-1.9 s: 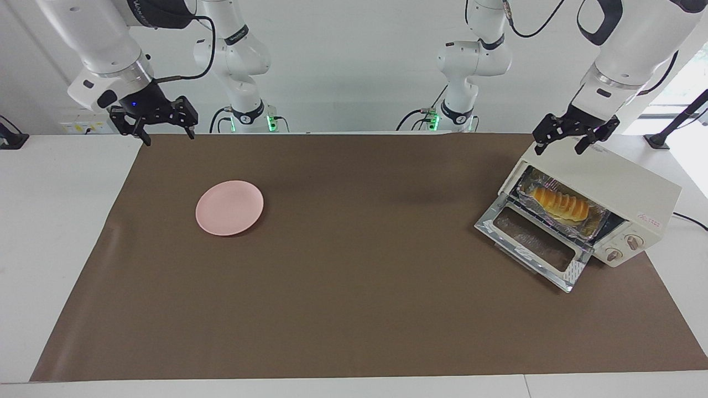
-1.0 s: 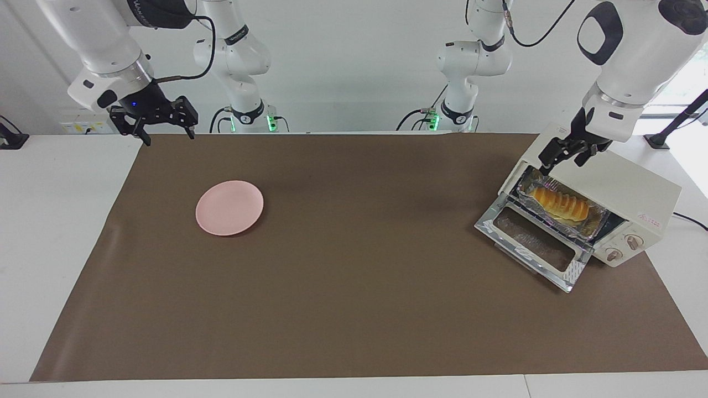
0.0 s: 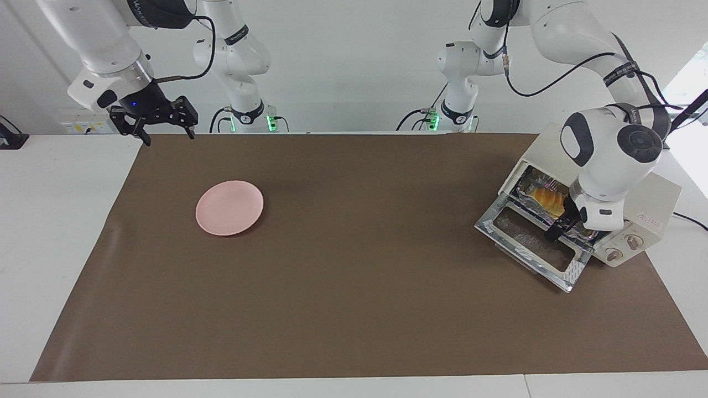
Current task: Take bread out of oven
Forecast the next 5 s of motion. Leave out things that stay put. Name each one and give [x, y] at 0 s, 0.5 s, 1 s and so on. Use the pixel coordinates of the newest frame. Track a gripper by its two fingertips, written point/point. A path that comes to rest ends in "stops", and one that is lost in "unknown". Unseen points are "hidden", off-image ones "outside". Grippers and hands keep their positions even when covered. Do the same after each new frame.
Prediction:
foil tray: [559, 206] [558, 206] [555, 207] [525, 213] [455, 214] [407, 217] [393, 222] [387, 224] stops
ridged golden bread loaf: [560, 203] [559, 204] [556, 207] [525, 215] [456, 217] [408, 220] [394, 225] [387, 228] stops
robot's left gripper: [553, 240]/[574, 220] [544, 243]/[564, 224] [551, 233]/[554, 231] [528, 237]/[529, 237] [425, 232]/[426, 231] [380, 235]/[381, 235] [369, 239]/[369, 239] [367, 244]/[384, 241] [496, 215]/[527, 202] [540, 159]/[571, 150] [540, 152]/[571, 145]
robot's right gripper: [150, 142]/[191, 137] [150, 142]/[191, 137] [150, 142]/[191, 137] [150, 142]/[191, 137] [150, 142]/[191, 137] [150, 142]/[191, 137] [150, 142]/[191, 136] [150, 142]/[191, 136] [151, 142]/[191, 136] [184, 157]/[223, 150] [270, 193]/[305, 186]

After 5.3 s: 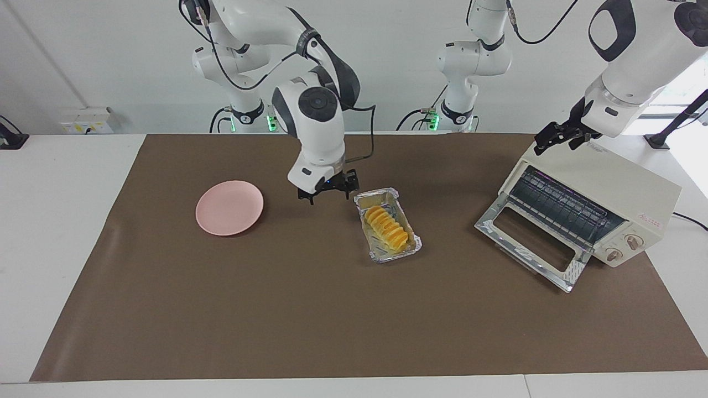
foil tray: [387, 224] [387, 224] [387, 224] [387, 225] [359, 233] [291, 251] [221, 270] [216, 278] stops
ridged golden bread loaf: [386, 228] [386, 228] [386, 228] [386, 228] [359, 237] [294, 256] [227, 273] [222, 281] [222, 286] stops
robot's right gripper: [312, 203]/[345, 198] [345, 227]/[375, 222] [350, 239]/[377, 234] [363, 243]/[368, 241] [356, 240]/[356, 240] [262, 264]/[263, 264] [185, 285]/[186, 285] [192, 292]/[193, 292] [189, 293]/[203, 291] [190, 276]/[226, 271] [197, 284]/[231, 279]

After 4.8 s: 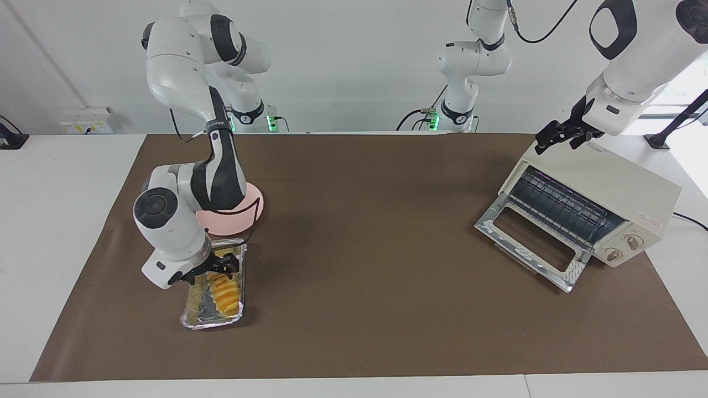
ridged golden bread loaf: [222, 286] [222, 286] [222, 286] [214, 274] [220, 236] [232, 217] [237, 214] stops
robot's left gripper: [541, 151]/[573, 145] [535, 149]/[569, 145] [526, 147]/[561, 144] stops
robot's right gripper: [194, 282]/[229, 277] [203, 286]/[237, 282] [213, 287]/[230, 285] [210, 276]/[216, 275] [216, 227]/[223, 227] [230, 215]/[236, 215] [235, 213]/[241, 213] [233, 211]/[245, 211] [223, 206]/[252, 205] [192, 193]/[227, 190] [152, 139]/[191, 134]

